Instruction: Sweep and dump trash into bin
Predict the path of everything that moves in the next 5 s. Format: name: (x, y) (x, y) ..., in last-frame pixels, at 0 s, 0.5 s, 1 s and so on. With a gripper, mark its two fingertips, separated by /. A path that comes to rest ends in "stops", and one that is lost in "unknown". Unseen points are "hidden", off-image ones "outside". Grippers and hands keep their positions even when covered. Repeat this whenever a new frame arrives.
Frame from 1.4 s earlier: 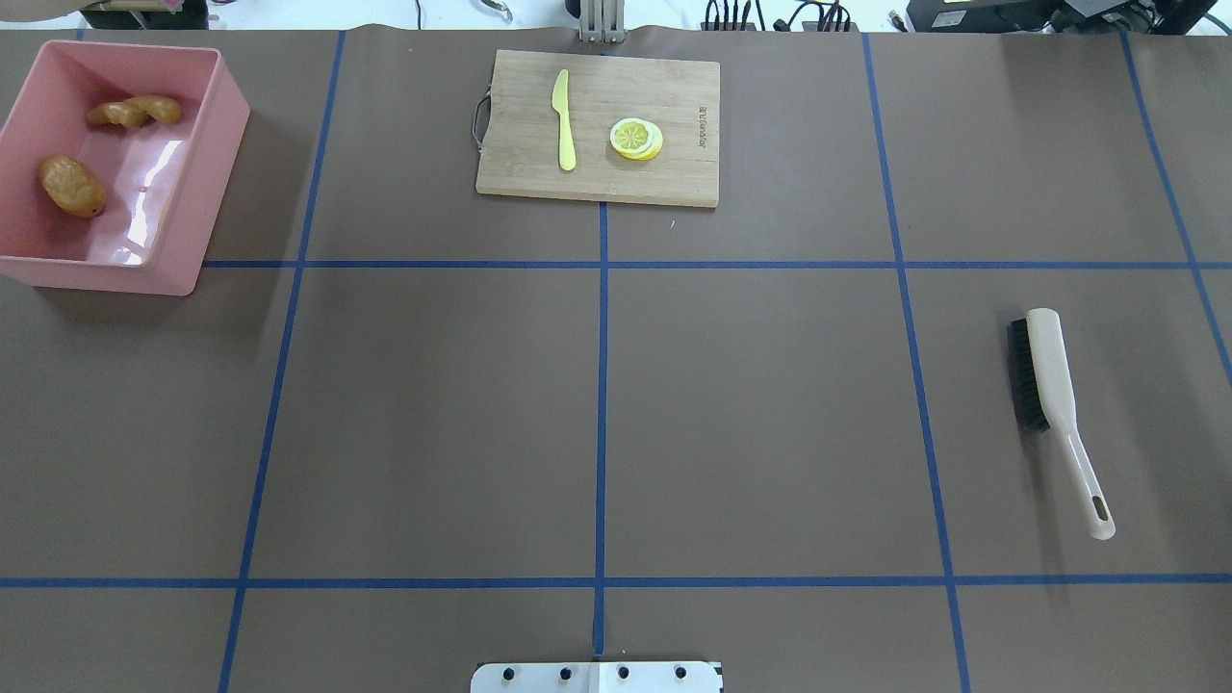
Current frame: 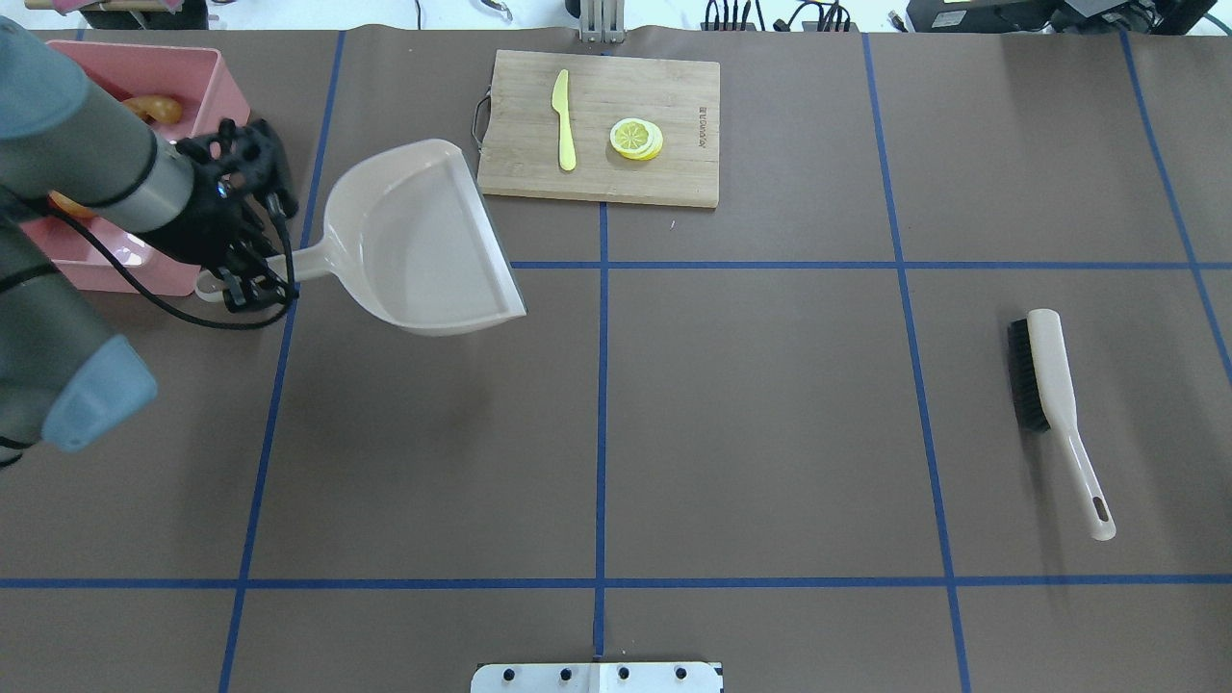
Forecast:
white dustpan: (410, 243) (490, 377) (493, 393) stops
robot's left gripper: (343, 351)/(343, 351) (384, 391)/(384, 392) (391, 400)/(391, 401) (397, 397)/(395, 410) (388, 322)/(385, 393) (310, 216)/(347, 273) (132, 148)/(206, 176) outside/(23, 205) outside outside outside

